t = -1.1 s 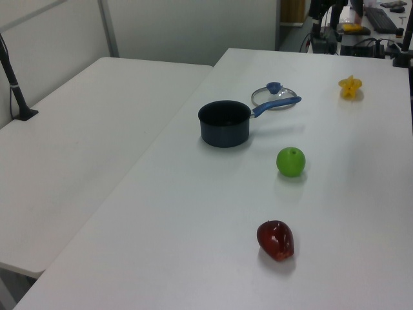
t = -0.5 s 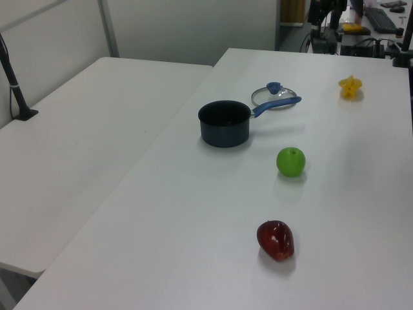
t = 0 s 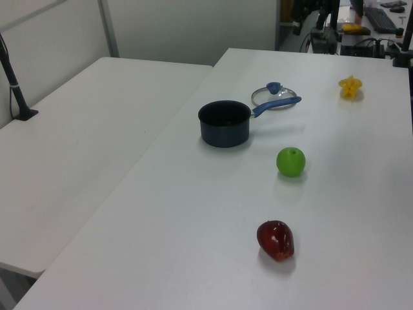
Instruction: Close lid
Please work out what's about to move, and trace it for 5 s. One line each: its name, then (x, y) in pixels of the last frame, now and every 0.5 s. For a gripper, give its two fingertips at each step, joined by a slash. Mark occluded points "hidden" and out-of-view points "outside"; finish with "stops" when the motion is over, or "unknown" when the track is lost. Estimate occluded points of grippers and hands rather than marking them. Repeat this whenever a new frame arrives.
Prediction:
glass lid with blue knob: (274, 96) (274, 96) (274, 96) (274, 96) (274, 96) (274, 96) (273, 96) (272, 91) (270, 75) (258, 80) (243, 94)
gripper: (317, 29)/(296, 35) (303, 42)/(278, 44) (289, 50)/(265, 51) (285, 70)/(262, 71) (283, 80)/(262, 81) (283, 87)/(262, 89) (280, 92)/(266, 93) (278, 86)/(265, 87) (277, 69)/(263, 71) (265, 73)/(251, 75) (249, 86)/(233, 88)

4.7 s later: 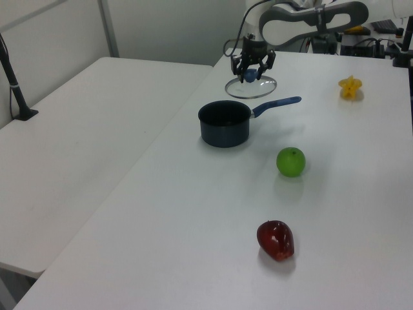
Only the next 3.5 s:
glass lid with blue knob: (250, 85) (237, 101) (227, 106) (223, 110) stops
gripper: (256, 80)/(241, 83) (243, 95)/(227, 97) (234, 100)/(219, 101) (230, 105)/(214, 105) (230, 106)/(215, 107) (237, 100)/(211, 101) (268, 63)/(243, 68) (312, 52)/(294, 60)

